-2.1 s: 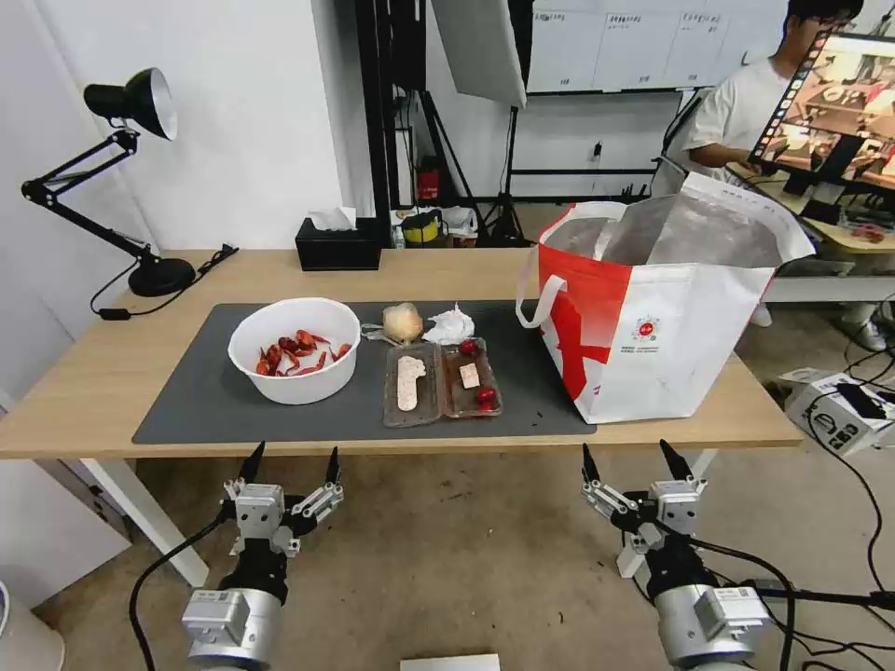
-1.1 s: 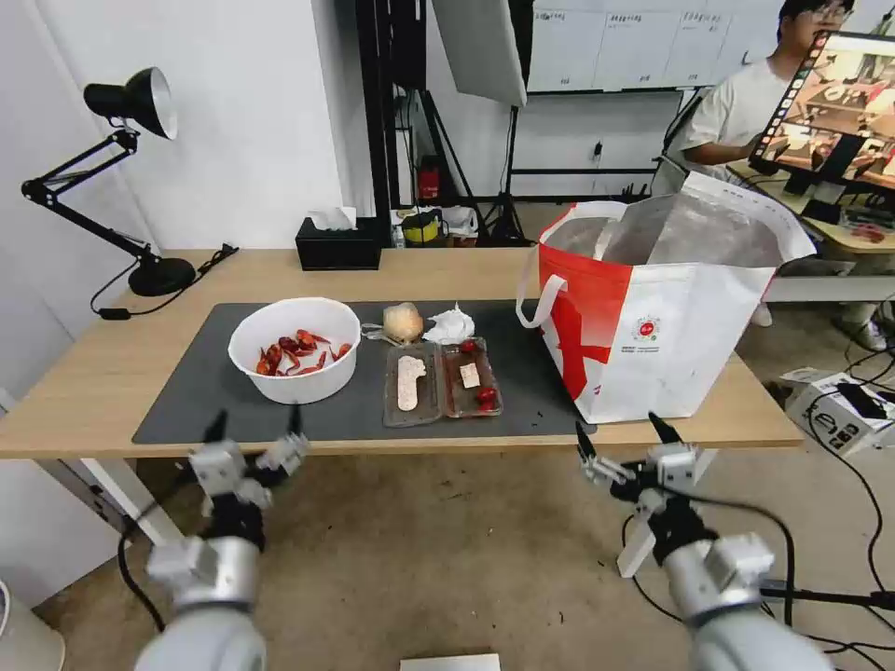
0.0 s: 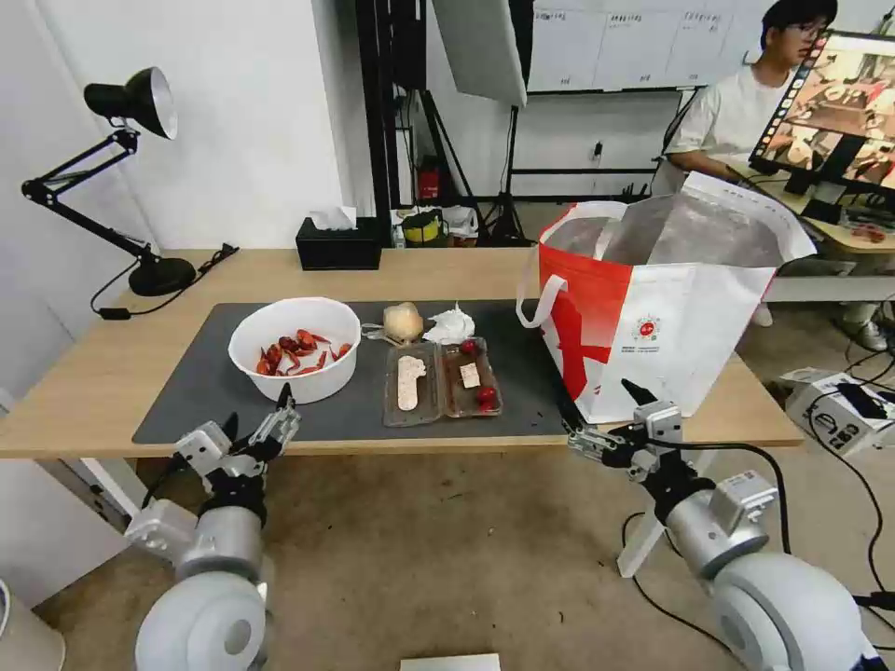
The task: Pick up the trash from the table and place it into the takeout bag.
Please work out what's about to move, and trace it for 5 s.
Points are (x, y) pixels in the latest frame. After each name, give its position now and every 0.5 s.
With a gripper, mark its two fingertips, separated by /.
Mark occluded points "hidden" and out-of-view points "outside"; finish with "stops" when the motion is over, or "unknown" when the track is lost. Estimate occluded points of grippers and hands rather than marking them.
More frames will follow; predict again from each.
clear plastic clamshell food box: (442, 382) (442, 382) (442, 382) (442, 382) (442, 382) (442, 382) (442, 382) (442, 379) (446, 370) (456, 369) (465, 367)
robot's left gripper: (247, 420)/(296, 384) (350, 446)/(380, 401) (380, 440)/(411, 397) (392, 441)/(423, 399) (395, 438)/(425, 396) (399, 436)/(428, 393) (405, 431)/(435, 390) (409, 427)/(437, 385) (408, 398)/(433, 355) (419, 383)/(444, 340) (447, 378)/(474, 336)
robot's right gripper: (624, 385)/(558, 404) (624, 387)/(559, 407) (625, 388)/(560, 408) (629, 391)/(564, 410) (629, 393)/(564, 411) (629, 394)/(565, 412) (631, 395)/(567, 412) (631, 397)/(567, 414) (635, 394)/(570, 411) (639, 397)/(573, 414) (647, 398)/(581, 415)

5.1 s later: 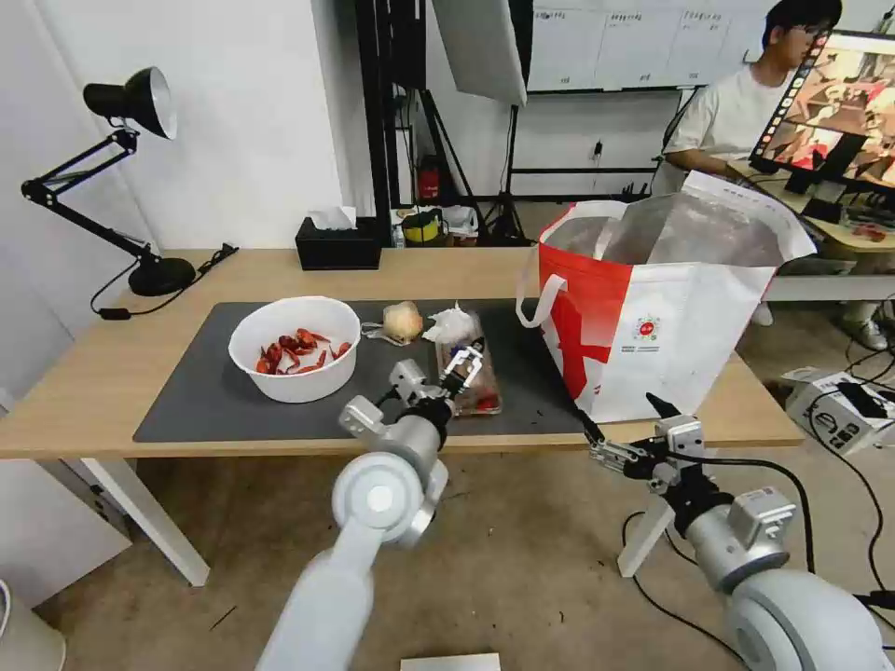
robot's left gripper: (454, 379)/(483, 339) (428, 354)/(477, 345) (455, 343)/(475, 356) (467, 371)/(467, 371) (474, 377)/(474, 378) (474, 380)/(474, 380) stops
robot's right gripper: (650, 398)/(583, 415) (638, 397)/(575, 406) (598, 376)/(558, 362) (546, 362)/(513, 336) (522, 370)/(485, 344) (508, 363)/(469, 339) (500, 368)/(460, 347) (494, 370)/(453, 351) (488, 371)/(447, 353) (481, 372)/(452, 360) (468, 372)/(462, 369)

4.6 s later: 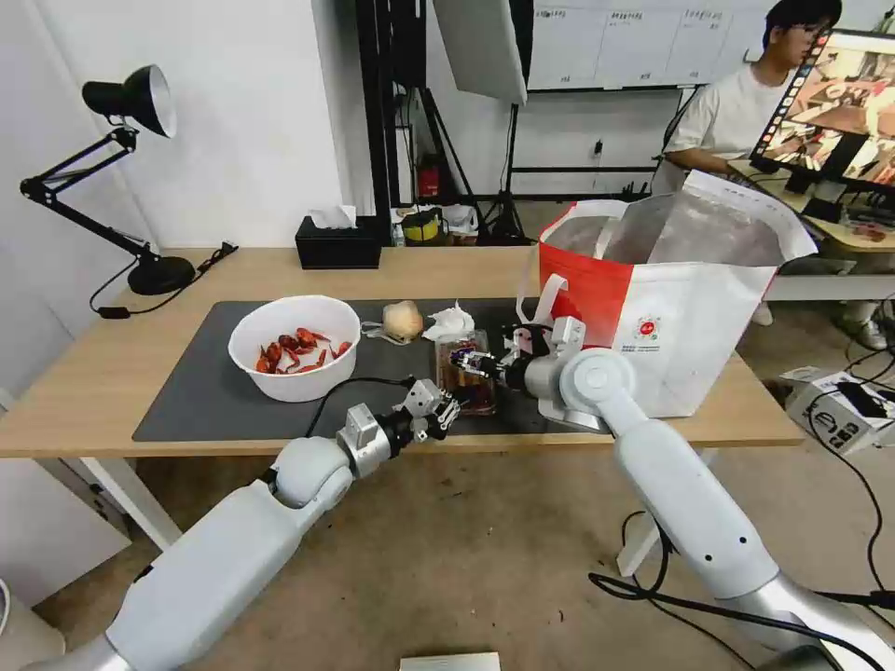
clear plastic clamshell food box: (464, 373) (455, 378) (454, 379) (454, 368) (454, 345) (531, 284) (607, 222) hidden hidden hidden hidden
robot's left gripper: (479, 387)/(480, 387) (475, 387)/(475, 387) (451, 370)/(469, 389) (388, 364)/(428, 403) (339, 378)/(385, 416) (304, 384)/(355, 415) (304, 387)/(356, 415) (307, 386)/(359, 413) (312, 387)/(364, 414) (312, 385)/(364, 411) (306, 382)/(359, 408)
robot's right gripper: (480, 372)/(454, 362) (466, 372)/(464, 371) (467, 377)/(467, 377) (467, 365)/(467, 365) (467, 330)/(467, 330) (513, 195)/(513, 194) (656, 151)/(656, 151) (648, 207)/(648, 207) (634, 230)/(634, 230) (639, 242)/(620, 231) (641, 233)/(597, 208)

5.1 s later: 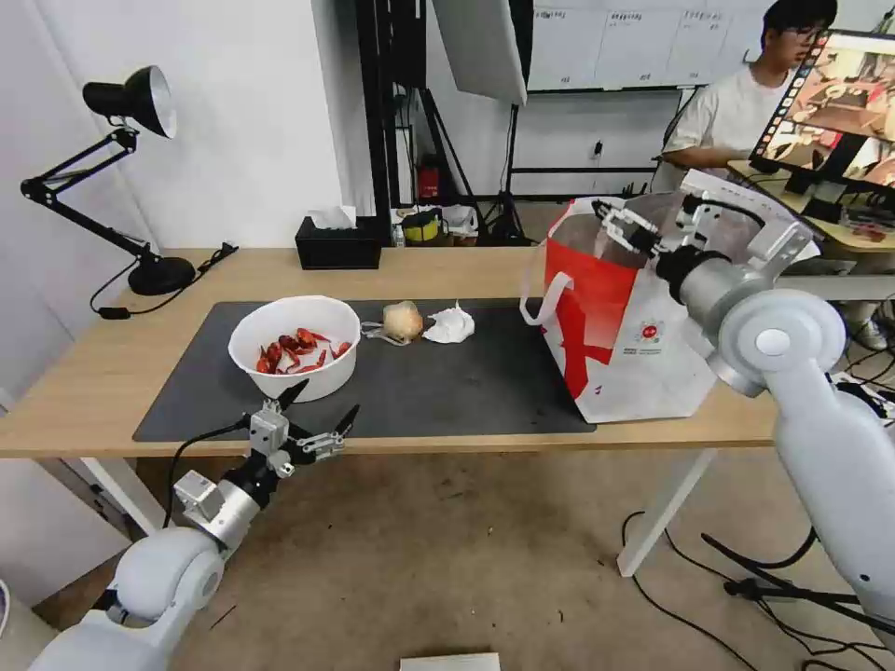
robot's left gripper: (304, 382)/(357, 407) (288, 375)/(343, 399) (268, 388)/(324, 410) (262, 414)/(319, 435) (246, 430)/(305, 449) (232, 440)/(293, 457) stops
robot's right gripper: (637, 223)/(593, 198) (585, 214)/(536, 216) (570, 321)/(522, 351) (575, 386)/(526, 409) (586, 415)/(534, 432) (586, 432)/(532, 446) (585, 435)/(531, 449) (573, 416)/(518, 430) (514, 383)/(461, 400) (468, 324)/(415, 334) (483, 314)/(432, 321)

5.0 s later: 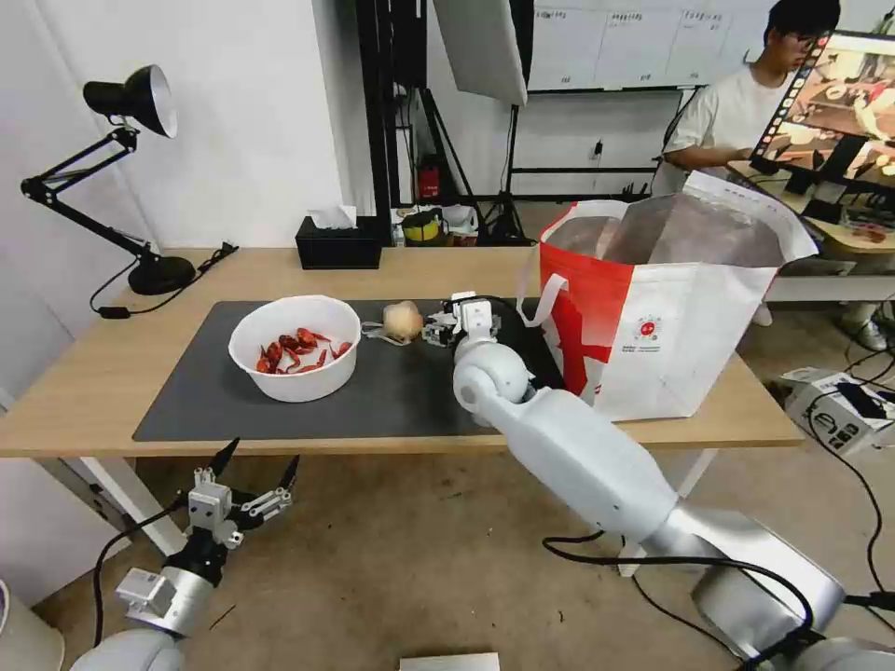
crumpled white tissue: (449, 326) (449, 326) (449, 326) (449, 326) (450, 326) (451, 325) (452, 313) (458, 301) (519, 237) (592, 214) (638, 206)
robot's right gripper: (483, 314)/(432, 321) (490, 317)/(442, 322) (479, 313)/(432, 318) (481, 318)/(434, 324) (480, 328)/(443, 332) (466, 329)/(455, 330) (464, 317)/(464, 317) (469, 307)/(468, 307) (527, 241)/(527, 241) (645, 193)/(644, 193) (666, 206)/(652, 206)

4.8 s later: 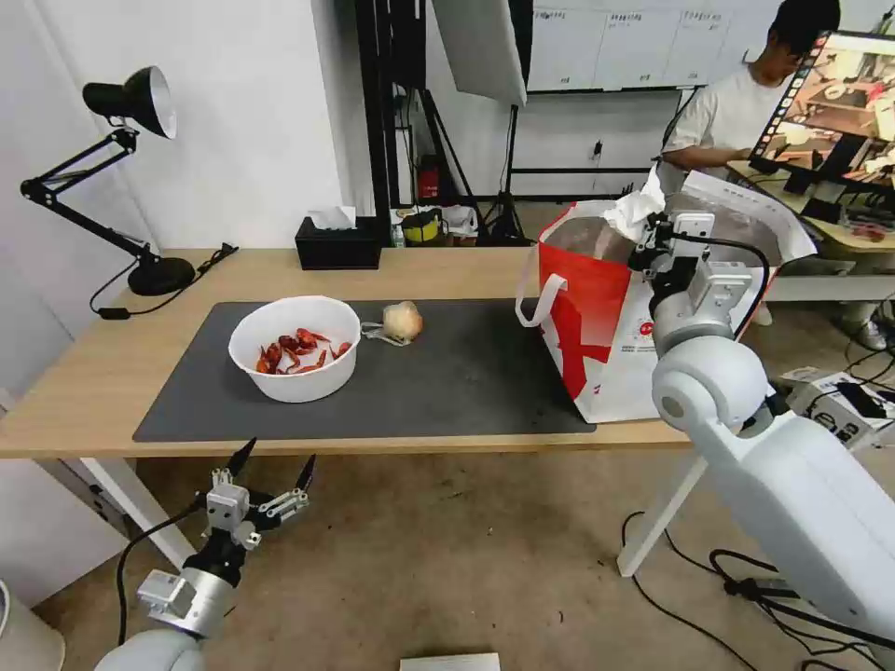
robot's left gripper: (253, 442)/(315, 458) (255, 442)/(316, 458) (255, 441)/(317, 457) (252, 440)/(314, 456) (240, 432)/(304, 446) (239, 439)/(303, 453) (240, 452)/(304, 466) (231, 464)/(295, 479) (229, 462)/(292, 476) (223, 458)/(288, 472) (214, 459)/(280, 472)
robot's right gripper: (654, 210)/(653, 210) (685, 200)/(646, 199) (703, 204)/(627, 203) (693, 198)/(618, 199) (577, 256)/(513, 274) (590, 351)/(527, 373) (598, 447)/(534, 461) (598, 451)/(534, 464) (596, 450)/(533, 464) (561, 397)/(502, 414) (484, 331)/(431, 349)

